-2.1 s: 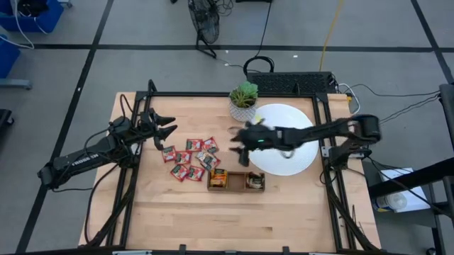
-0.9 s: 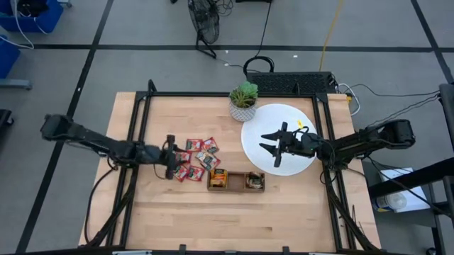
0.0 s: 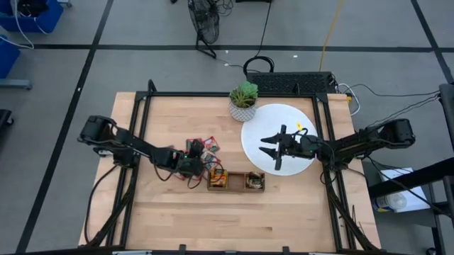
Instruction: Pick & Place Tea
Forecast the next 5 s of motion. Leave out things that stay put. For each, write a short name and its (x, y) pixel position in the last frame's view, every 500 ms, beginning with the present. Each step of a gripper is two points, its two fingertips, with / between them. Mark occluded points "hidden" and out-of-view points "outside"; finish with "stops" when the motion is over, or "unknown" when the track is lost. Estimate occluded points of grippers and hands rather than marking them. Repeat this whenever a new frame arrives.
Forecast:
gray-brown tea packet: (205, 157) (206, 155) (207, 154) (217, 163) (222, 167) (222, 165) (223, 164) (223, 163) (224, 164) (228, 165) (251, 178)
robot's left gripper: (202, 154)/(198, 159) (200, 157)/(199, 159) (203, 154)/(203, 154) (214, 169)/(214, 169) (217, 169)/(217, 170) (214, 165)/(214, 165) (217, 164)/(217, 164) (218, 163)/(218, 163) (219, 162)/(219, 162) (219, 159)/(217, 161) (218, 157)/(218, 159)
robot's right gripper: (258, 146)/(259, 140) (258, 148)/(259, 142) (258, 148)/(259, 141) (250, 149)/(250, 142) (227, 163)/(226, 155) (228, 167)/(226, 159) (228, 166)/(226, 159) (227, 164)/(226, 157) (226, 167)/(226, 167) (235, 165)/(235, 165) (253, 191)/(253, 191)

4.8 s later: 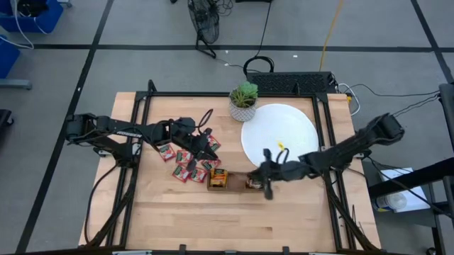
gray-brown tea packet: (248, 174) (254, 184) (249, 181) (253, 181) stops
robot's left gripper: (218, 158)/(217, 160) (219, 155)/(218, 157) (219, 155)/(218, 157) (219, 155)/(218, 157) (219, 155)/(218, 157) (219, 155)/(218, 157) (219, 155)/(218, 157) (216, 155)/(215, 156) (194, 142)/(197, 153) (196, 140)/(200, 150) (196, 145)/(199, 151)
robot's right gripper: (245, 175)/(245, 175) (254, 188)/(254, 188) (254, 184)/(254, 184) (258, 182)/(258, 182) (260, 181)/(260, 181) (258, 182)/(258, 182) (256, 186)/(257, 183) (251, 192)/(252, 182) (247, 173)/(249, 163) stops

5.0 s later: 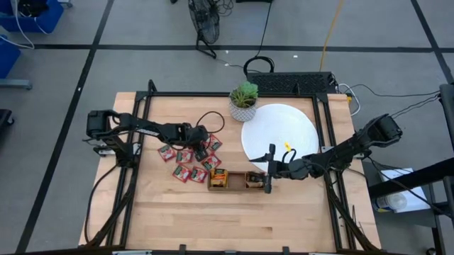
red tea packet: (184, 157) (179, 159) hidden hidden hidden (184, 157) (188, 155) (191, 153) (197, 154) (202, 151) (208, 146)
red tea packet: (191, 143) hidden hidden (180, 149) (180, 149) (180, 149) (182, 147) (184, 145) stops
red tea packet: (182, 173) (182, 173) (182, 173) hidden hidden hidden hidden hidden hidden (177, 164) (177, 164)
robot's left gripper: (196, 145)/(199, 151) (187, 149)/(190, 155) (179, 153)/(181, 164) (174, 161)/(173, 171) (170, 158)/(169, 167) (176, 158)/(176, 167) (177, 153)/(176, 162) (183, 154)/(183, 160) (188, 159)/(188, 159) (198, 155)/(198, 155) (205, 144)/(205, 144)
robot's right gripper: (246, 170)/(248, 161) (247, 170)/(248, 161) (247, 171)/(248, 161) (247, 171)/(248, 162) (247, 171)/(248, 162) (247, 171)/(248, 162) (247, 171)/(248, 162) (247, 171)/(248, 162) (247, 171)/(248, 162) (247, 169)/(248, 160) (237, 156)/(237, 149)

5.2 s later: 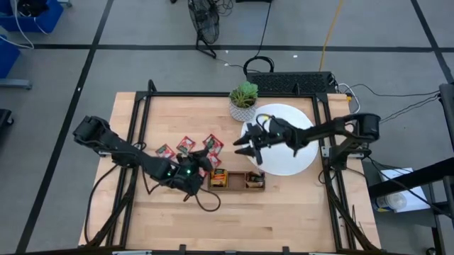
red tea packet: (210, 145) (213, 150) (214, 152) (215, 154) (214, 157) (228, 170) (231, 174) (233, 175) (237, 178) stops
robot's left gripper: (209, 149)/(209, 149) (213, 157)/(213, 157) (212, 159)/(212, 159) (213, 160)/(213, 160) (214, 160)/(214, 160) (208, 157)/(208, 158) (213, 152)/(213, 153) (213, 150)/(213, 151) (212, 149)/(212, 150) (209, 149)/(209, 149) (208, 145)/(208, 147)
robot's right gripper: (234, 152)/(232, 145) (222, 153)/(219, 147) (219, 150)/(216, 145) (219, 158)/(215, 153) (215, 158)/(214, 157) (224, 168)/(224, 168) (230, 172)/(230, 172) (229, 174)/(229, 174) (229, 170)/(232, 162) (237, 174)/(238, 167) (238, 177)/(239, 170)

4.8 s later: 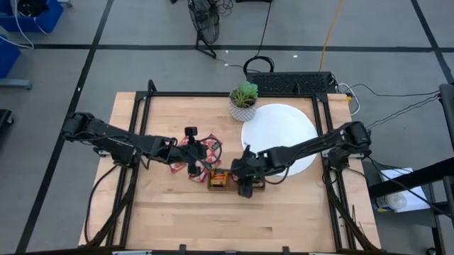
robot's right gripper: (234, 181)/(236, 174) (239, 176)/(240, 169) (235, 176)/(236, 170) (234, 176)/(235, 169) (232, 185)/(232, 178) (233, 187)/(232, 182) (233, 184)/(233, 184) (234, 190)/(234, 190) (234, 184)/(234, 184) (233, 176)/(233, 176) (232, 167)/(232, 167)

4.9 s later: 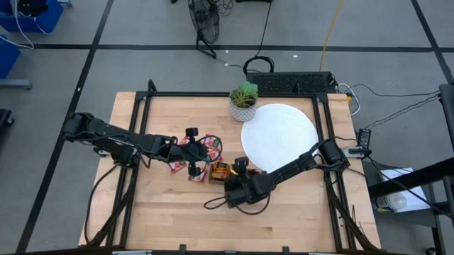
red tea packet: (211, 142) (211, 142) (211, 142) (211, 142) (211, 142) (211, 142) (211, 142) (211, 141) (216, 137) (223, 131) (224, 130)
robot's left gripper: (209, 148)/(209, 150) (209, 148)/(209, 150) (209, 148)/(209, 150) (209, 147)/(209, 149) (209, 147)/(209, 149) (209, 147)/(209, 149) (200, 144)/(200, 147) (206, 138)/(203, 148) (209, 136)/(206, 144) (210, 134)/(210, 142) (221, 122)/(222, 131)
robot's right gripper: (233, 169)/(233, 169) (230, 175)/(230, 175) (237, 179)/(237, 179) (241, 176)/(241, 176) (237, 184)/(237, 184) (234, 184)/(234, 184) (236, 175)/(236, 175) (245, 168)/(245, 168) (248, 166)/(248, 166) stops

